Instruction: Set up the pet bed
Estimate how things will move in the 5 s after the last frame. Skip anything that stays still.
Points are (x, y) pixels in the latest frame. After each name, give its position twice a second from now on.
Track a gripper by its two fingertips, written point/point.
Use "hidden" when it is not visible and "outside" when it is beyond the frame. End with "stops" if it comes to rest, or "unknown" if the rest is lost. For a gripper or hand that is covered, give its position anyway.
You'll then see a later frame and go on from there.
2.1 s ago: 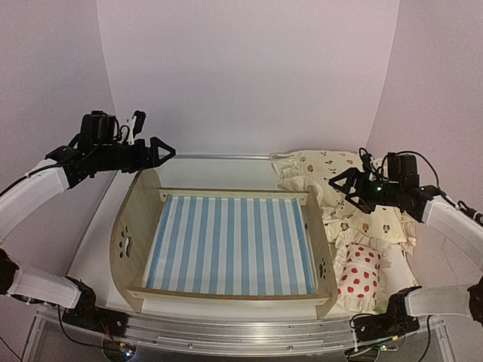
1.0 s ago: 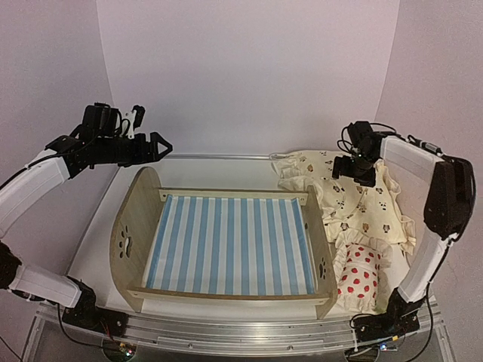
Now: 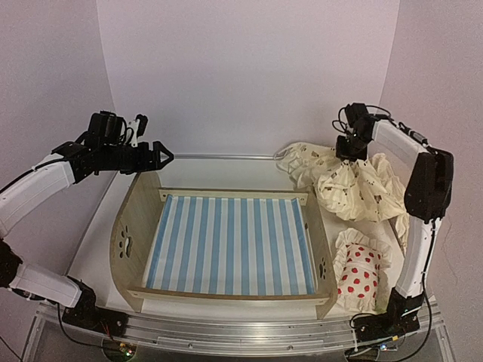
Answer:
cream animal-print cushion: (352, 185) (310, 148) (254, 215) (247, 247) (246, 249) (248, 238) (251, 225) (247, 208) (234, 212) (234, 241) (234, 253)
robot's left gripper: (150, 162)/(173, 157) (151, 161)/(173, 156) (145, 155)/(167, 150) (183, 166)/(205, 165) (179, 191)/(204, 194) (181, 203)/(205, 205) (201, 199)/(201, 199) (181, 134)/(181, 134) (154, 139)/(154, 139) (157, 189)/(157, 189) (164, 199)/(164, 199)
robot's right gripper: (342, 158)/(343, 158) (303, 109)/(303, 109) (289, 186)/(293, 179) (301, 183)/(325, 186) (320, 202)/(345, 211) (319, 226)/(338, 234) (324, 207)/(324, 207) (326, 162)/(326, 162) (324, 167)/(324, 167) (316, 204)/(316, 204) (301, 215)/(301, 215)

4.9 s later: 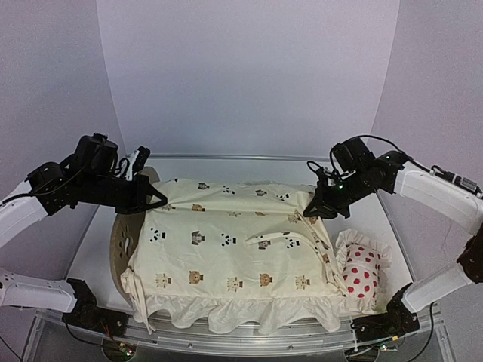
cream animal-print cushion: (234, 253) (232, 253) (232, 253) (232, 251) (241, 230) (246, 211) stops
wooden pet bed frame: (224, 244) (223, 243) (223, 243) (224, 242) (232, 222) (238, 203) stops
robot's left gripper: (165, 200)/(165, 200) (149, 193)/(166, 189) (119, 172)/(143, 167) (128, 210)/(136, 209) (147, 190)/(151, 190) (156, 165)/(167, 164) (143, 163)/(170, 162) (126, 160)/(153, 157) (129, 169)/(153, 167) (134, 170)/(155, 168) (138, 171)/(157, 170)
robot's right gripper: (306, 214)/(307, 214) (294, 207)/(312, 215) (315, 200)/(337, 209) (311, 226)/(323, 230) (315, 209)/(321, 210) (310, 186)/(331, 189) (300, 147)/(326, 152) (210, 179)/(231, 174) (179, 217)/(196, 200) (191, 215)/(191, 215) (185, 213)/(196, 201)

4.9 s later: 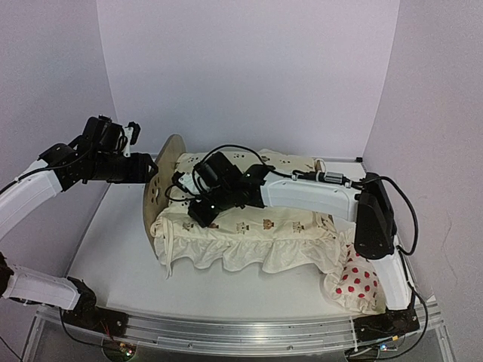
cream animal-print cushion: (246, 209) (246, 209) (245, 210) (249, 208) (259, 205) (272, 202) (275, 202) (267, 200) (259, 200) stops
wooden pet bed frame: (239, 200) (239, 200) (239, 200) (240, 200) (249, 200) (261, 199) (261, 199) (249, 197) (241, 195) stops
robot's left gripper: (138, 171)/(157, 170) (138, 172)/(156, 171) (139, 173)/(157, 172) (143, 174)/(160, 173) (160, 176)/(177, 177) (177, 171)/(196, 174) (190, 173)/(203, 176) (181, 181)/(194, 183) (167, 167)/(180, 169) (197, 173)/(212, 179) (195, 183)/(209, 190)
robot's right gripper: (191, 214)/(192, 213) (179, 208)/(200, 187) (188, 217)/(198, 206) (197, 205)/(198, 204) (209, 196)/(210, 195) (223, 194)/(224, 193) (235, 179)/(235, 178) (233, 185)/(233, 185) (225, 182)/(225, 182) (215, 180)/(216, 180) (215, 180)/(216, 180)

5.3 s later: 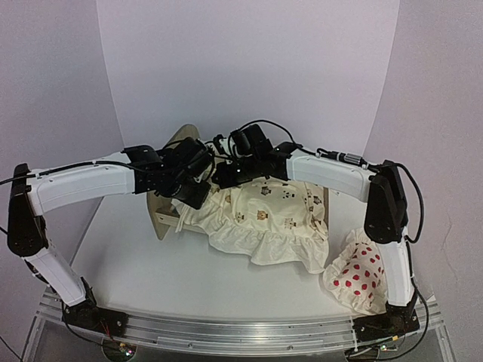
robot's left gripper: (195, 191)/(199, 193) (163, 173)/(168, 174) (161, 180)/(164, 181) (165, 185)/(178, 188) (159, 195)/(175, 199) (167, 198)/(181, 203) (173, 192)/(183, 195) (176, 196)/(190, 201) (174, 193)/(189, 199) (181, 199)/(195, 205) (188, 200)/(194, 203)
robot's right gripper: (215, 180)/(216, 180) (225, 182)/(226, 182) (227, 177)/(227, 177) (226, 178)/(227, 178) (228, 181)/(228, 181) (232, 184)/(233, 183) stops

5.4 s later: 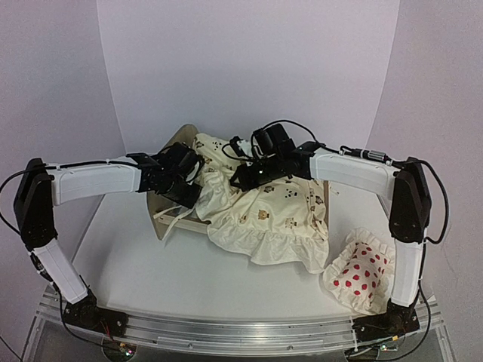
robot's left gripper: (190, 196)/(190, 196) (190, 172)/(190, 172) (183, 163)/(183, 163) (175, 172)/(175, 172) (169, 188)/(169, 188) (165, 203)/(172, 205) (162, 211)/(178, 213) (174, 234)/(180, 235) (184, 257)/(184, 257) (169, 249)/(191, 255) (160, 241)/(178, 245)
robot's right gripper: (233, 183)/(233, 183) (233, 184)/(233, 184) (231, 186)/(231, 186) (226, 189)/(227, 189) (222, 190)/(223, 190) (219, 191)/(220, 191) stops

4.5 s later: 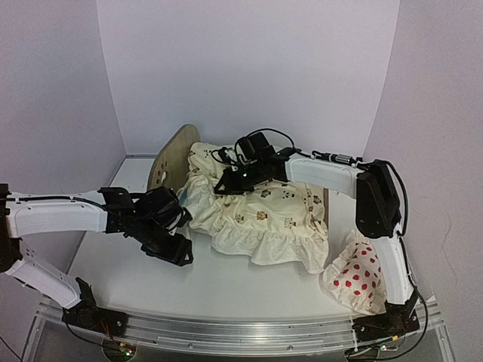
wooden pet bed frame: (239, 195) (239, 195) (239, 195) (239, 195) (239, 195) (241, 193) (245, 189) stops
robot's left gripper: (171, 255)/(191, 261) (159, 237)/(178, 241) (158, 239)/(176, 243) (149, 216)/(168, 219) (140, 198)/(160, 199) (149, 189)/(164, 189) (169, 186)/(171, 186) (169, 185)/(172, 186) (158, 190)/(176, 190) (148, 196)/(173, 197) (151, 235)/(171, 237)
robot's right gripper: (217, 191)/(218, 191) (217, 191)/(218, 191) (210, 191)/(217, 191) (203, 189)/(218, 188) (212, 194)/(233, 189) (223, 231)/(243, 220) (226, 236)/(247, 225) (204, 253)/(222, 243) (219, 253)/(239, 240) (237, 244)/(259, 227) (251, 240)/(274, 223)

